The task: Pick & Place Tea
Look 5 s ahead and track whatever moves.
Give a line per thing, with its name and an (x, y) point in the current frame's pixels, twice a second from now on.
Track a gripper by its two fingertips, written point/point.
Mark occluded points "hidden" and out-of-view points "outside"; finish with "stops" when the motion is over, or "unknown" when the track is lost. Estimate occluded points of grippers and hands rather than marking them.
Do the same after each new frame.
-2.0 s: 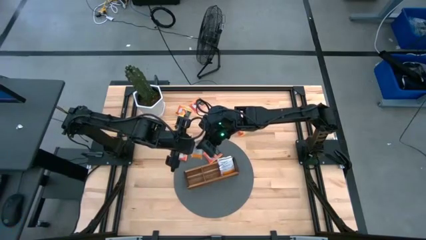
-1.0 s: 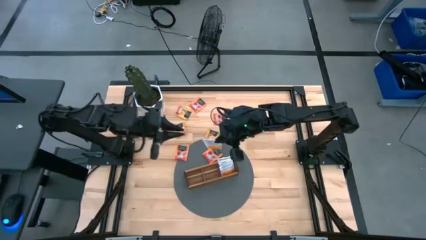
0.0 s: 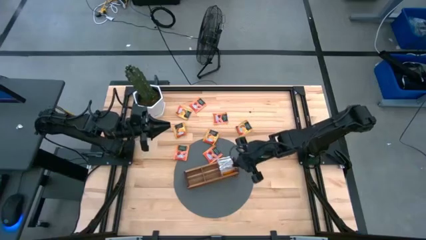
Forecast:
robot's right gripper: (232, 166)/(232, 166) (233, 167)/(233, 167) (232, 171)/(232, 171) (229, 168)/(228, 163) (228, 144)/(229, 139) (240, 126)/(240, 126) (244, 127)/(244, 127) (252, 119)/(254, 120) (248, 122)/(254, 124) (244, 129)/(250, 129) (243, 129)/(243, 129)

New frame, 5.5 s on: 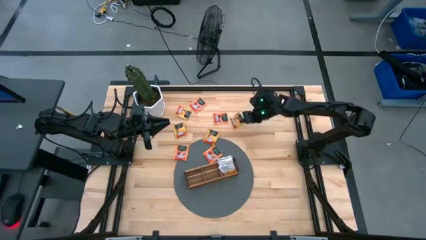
yellow tea packet: (238, 120) (226, 119) (215, 131) (207, 155) (209, 165) hidden hidden hidden hidden hidden (210, 167)
robot's right gripper: (242, 121)/(242, 121) (233, 118)/(233, 118) (219, 132)/(219, 132) (212, 152)/(212, 152) (215, 163)/(215, 163) (214, 165)/(214, 165) (214, 164)/(214, 164) (213, 165)/(212, 165) (213, 165)/(213, 164) (211, 161)/(211, 155) (207, 142)/(208, 142)

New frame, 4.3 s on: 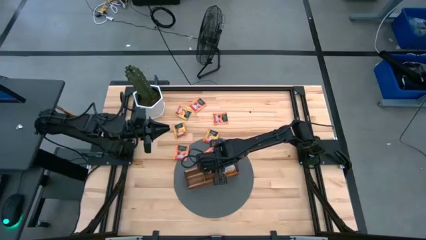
yellow tea packet: (211, 137) hidden hidden (211, 137) (211, 137) (211, 137) (211, 137) (210, 138) (209, 135) (206, 128) (206, 126)
robot's right gripper: (213, 166)/(213, 162) (207, 149)/(208, 145) (206, 137)/(206, 137) (217, 134)/(217, 134) (219, 128)/(219, 128) (216, 131)/(222, 130) (214, 132)/(220, 131) (214, 135)/(218, 134) (215, 133)/(215, 133) (213, 125)/(213, 125) (214, 125)/(214, 125)

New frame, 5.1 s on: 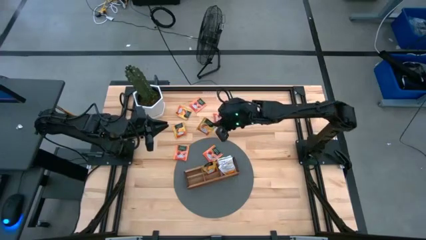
yellow tea packet: (206, 126) (208, 141) (209, 157) (210, 167) (209, 170) (209, 171) (211, 172) stops
robot's right gripper: (214, 125)/(214, 125) (214, 137)/(214, 137) (219, 154)/(219, 154) (217, 164)/(217, 164) (216, 165)/(216, 165) (215, 168)/(215, 167) (214, 168)/(214, 162) (222, 143)/(222, 143) (220, 123)/(220, 123) (225, 118)/(225, 118) (226, 117)/(231, 118)

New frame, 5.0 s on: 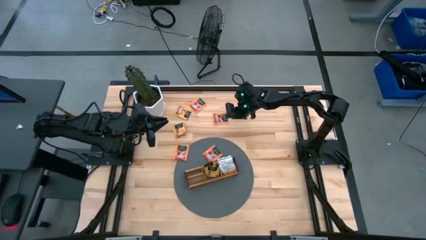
red tea packet: (220, 118) (220, 118) (220, 118) (219, 118) (217, 119) (217, 123) (216, 129) (215, 139) (216, 143) (217, 148) (216, 148)
robot's left gripper: (167, 119)/(168, 121) (167, 117)/(168, 119) (167, 117)/(168, 119) (167, 117)/(168, 119) (167, 117)/(168, 119) (172, 121)/(172, 123) (187, 129)/(188, 131) (201, 130)/(201, 138) (213, 133)/(214, 142) (215, 136)/(215, 144) (215, 142)/(215, 143)
robot's right gripper: (226, 117)/(231, 118) (224, 122)/(231, 123) (223, 121)/(229, 123) (222, 121)/(226, 123) (225, 120)/(225, 120) (229, 120)/(229, 120) (224, 128)/(224, 128) (225, 138)/(225, 138) (225, 140)/(225, 140) stops

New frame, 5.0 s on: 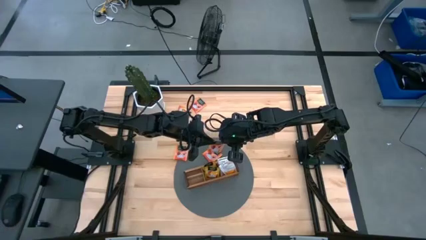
red tea packet: (216, 148) (210, 145) (194, 151) (189, 157) (192, 165) (194, 170) (194, 170) (194, 172) (194, 174) stops
robot's left gripper: (215, 142)/(215, 143) (209, 139)/(209, 139) (189, 144)/(189, 144) (184, 153)/(184, 153) (191, 161)/(191, 161) (191, 165)/(191, 165) (192, 165)/(192, 165) (193, 166)/(193, 166) (192, 167)/(193, 170) (190, 166)/(192, 171) (190, 163)/(191, 168)
robot's right gripper: (225, 143)/(225, 143) (224, 141)/(225, 136) (218, 130)/(221, 122) (217, 121)/(222, 114) (219, 117)/(224, 110) stops

